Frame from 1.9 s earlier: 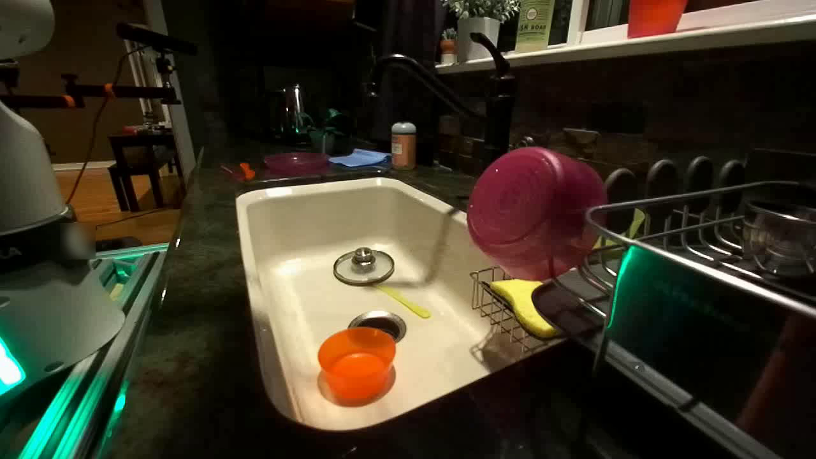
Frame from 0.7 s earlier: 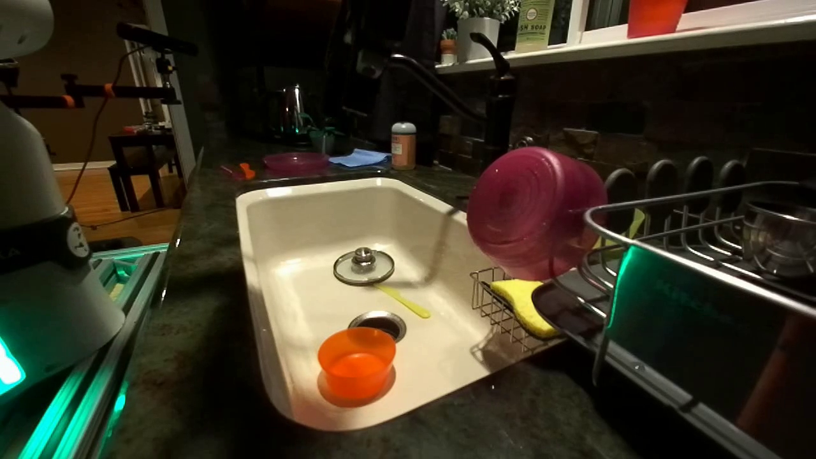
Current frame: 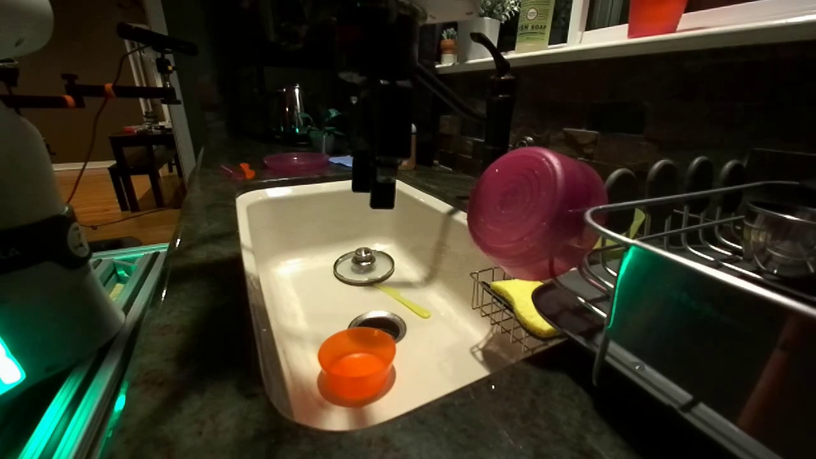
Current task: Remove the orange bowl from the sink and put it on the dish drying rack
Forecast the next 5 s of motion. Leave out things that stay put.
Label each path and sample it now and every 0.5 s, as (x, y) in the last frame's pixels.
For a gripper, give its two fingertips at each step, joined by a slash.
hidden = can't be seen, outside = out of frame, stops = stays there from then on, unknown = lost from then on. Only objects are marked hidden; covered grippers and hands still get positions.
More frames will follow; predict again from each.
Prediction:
orange plastic bowl: (357, 363) (357, 363) (357, 363) (357, 363) (357, 363) (357, 363) (357, 363) (357, 360) (363, 337) (368, 313) (372, 287)
gripper: (382, 208)/(362, 194) (388, 273)/(365, 245) (384, 291)/(360, 260) (366, 327)/(342, 293) (388, 351)/(356, 318) (404, 362)/(369, 331) (409, 372)/(374, 342) (404, 377)/(387, 363) (401, 367)/(399, 365) (405, 335)/(403, 334) (399, 301)/(397, 300)

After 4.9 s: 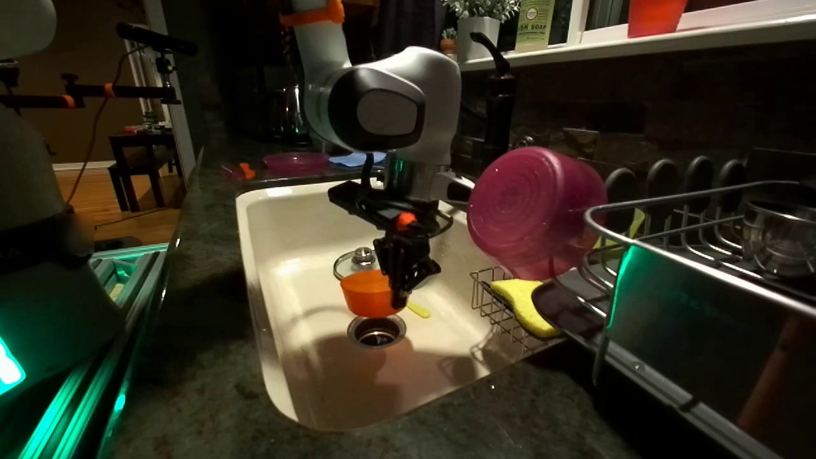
orange plastic bowl: (372, 292) (369, 258) (371, 223) (378, 188) (394, 161) (429, 117) (465, 68) (482, 48) (499, 27) (535, 10) (599, 4)
gripper: (398, 307)/(397, 306) (391, 265)/(390, 264) (402, 223)/(400, 224) (418, 165)/(416, 167) (426, 154)/(424, 155) (469, 87)/(467, 89) (515, 1)/(513, 5) outside outside outside outside

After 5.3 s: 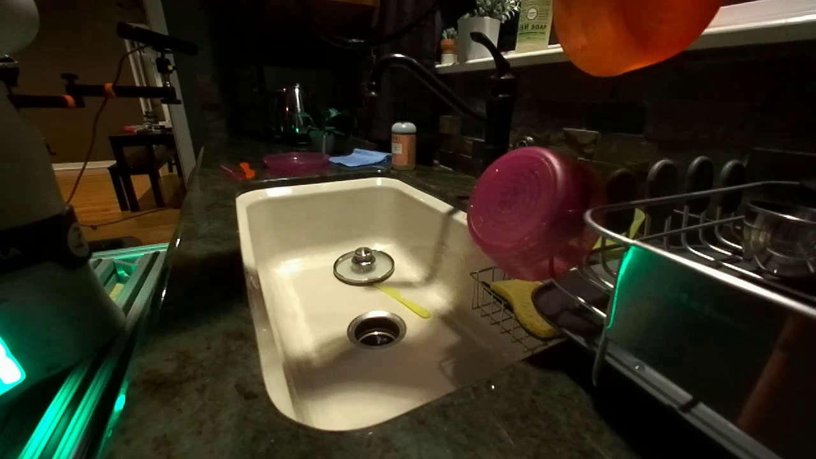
orange plastic bowl: (636, 5) (667, 24) (675, 46) (684, 59) (690, 70) (693, 82) (690, 99) (687, 114) (683, 124) (678, 132) (667, 138)
gripper: outside outside outside outside outside outside/(712, 3) (704, 23)/(704, 28) (702, 40)/(702, 45) (694, 59)/(694, 63) (682, 65)/(682, 69) (672, 53)/(675, 97)

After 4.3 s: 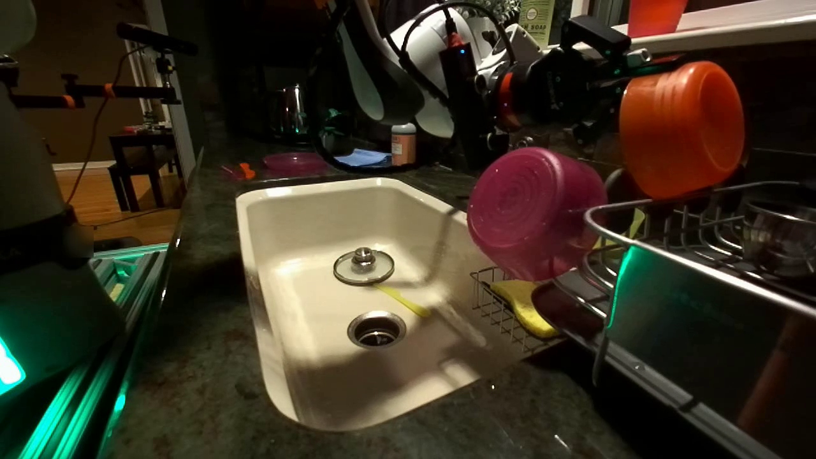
orange plastic bowl: (681, 130) (671, 136) (661, 142) (653, 147) (651, 150) (649, 152) (646, 156) (643, 159) (642, 162) (639, 173) (636, 184)
gripper: (686, 63)/(686, 67) (676, 60)/(677, 84) (661, 40)/(666, 121) (664, 39)/(668, 134) (661, 36)/(661, 146) (649, 56)/(644, 159) (641, 76)/(632, 171) (637, 104)/(619, 191) (637, 112)/(615, 197) (619, 97)/(598, 180) (596, 96)/(576, 175)

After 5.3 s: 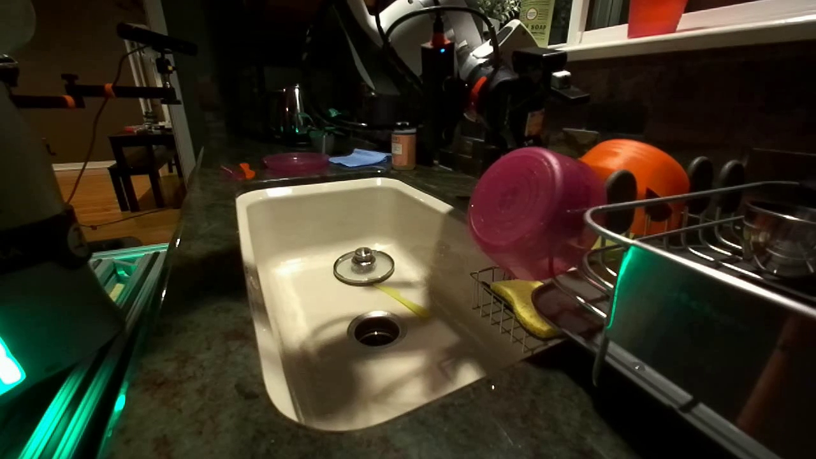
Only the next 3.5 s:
gripper: (585, 103)/(564, 179) (578, 106)/(556, 181) (554, 105)/(532, 175) (540, 52)/(518, 128) outside/(506, 60) outside outside outside/(484, 9)

